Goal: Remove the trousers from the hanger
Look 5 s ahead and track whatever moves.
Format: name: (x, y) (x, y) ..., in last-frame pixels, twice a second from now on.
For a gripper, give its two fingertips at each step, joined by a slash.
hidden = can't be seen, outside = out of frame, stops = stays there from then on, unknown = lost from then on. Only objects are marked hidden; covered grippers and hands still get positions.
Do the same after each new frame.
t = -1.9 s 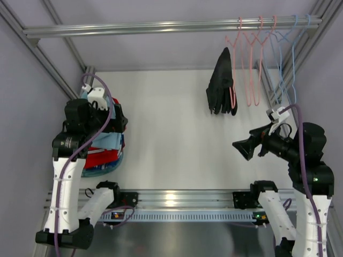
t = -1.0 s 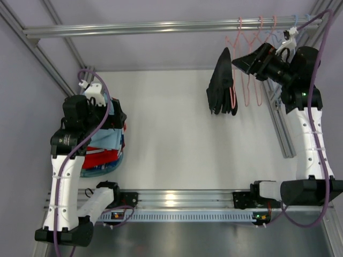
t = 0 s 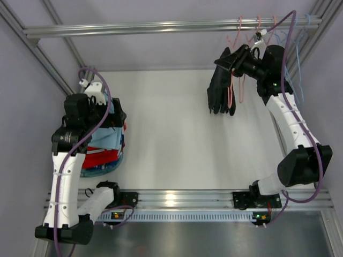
black trousers: (221, 86) (220, 83) (221, 79) (215, 85) (205, 90) (214, 90) (209, 90) (209, 88) (211, 84) (211, 82) (207, 84)
pink wire hanger: (232, 63) (230, 61) (232, 59) (228, 67) (221, 72) (221, 70) (220, 71) (221, 69) (222, 65) (221, 64) (220, 68)
left gripper: (117, 99)/(126, 117) (118, 98)/(128, 116) (119, 103)/(132, 117) (137, 108)/(154, 119) (182, 100)/(197, 119) (196, 90)/(207, 116) (203, 90)/(213, 111) (205, 92)/(213, 108) (207, 92)/(212, 102) (209, 90)/(212, 96) (205, 87)/(208, 92)
right gripper: (214, 62)/(221, 59) (214, 61)/(216, 59) (213, 61)/(216, 59) (210, 69)/(212, 67) (203, 73)/(205, 71) (203, 71)/(205, 70) (202, 70)/(204, 69) (202, 69)/(204, 67) (203, 66)/(205, 65) (203, 65)/(205, 64) (203, 70)/(205, 68)

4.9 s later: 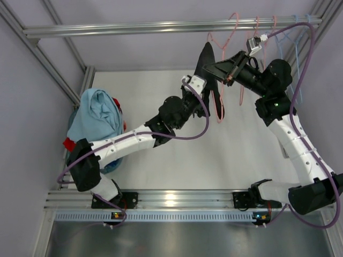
black trousers: (207, 82) (201, 97) (184, 69) (128, 57) (59, 99) (52, 125) (77, 122) (100, 110) (98, 112) stops
pink wire hanger: (220, 67) (218, 77) (220, 83) (221, 86) (223, 88) (224, 90) (225, 93) (228, 92) (225, 74) (221, 54) (219, 54)
left gripper: (207, 87)/(210, 92) (195, 87)/(197, 92) (175, 61)/(176, 67) (119, 54)/(120, 61) (63, 105)/(65, 112) (61, 130)/(63, 135) (82, 122)/(83, 127) (96, 106)/(101, 113) (89, 105)/(99, 119) (85, 105)/(97, 122) (85, 105)/(98, 122)
right gripper: (203, 68)/(205, 66) (204, 81)/(206, 79) (205, 87)/(208, 85) (207, 91)/(209, 90) (208, 94)/(210, 92) (209, 96)/(211, 95) (211, 100)/(213, 98) (213, 99)/(216, 98) (210, 80)/(212, 79) (205, 60)/(208, 58) (206, 54)/(209, 53)

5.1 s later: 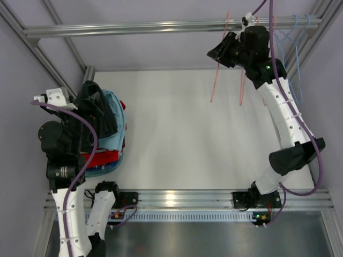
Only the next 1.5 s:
left gripper: (86, 105)/(98, 122) (89, 101)/(104, 117) (105, 88)/(125, 103) (137, 88)/(150, 106)
right gripper: (207, 55)/(210, 53) (206, 62)/(221, 65) (218, 84)/(236, 78) (229, 115)/(248, 105)

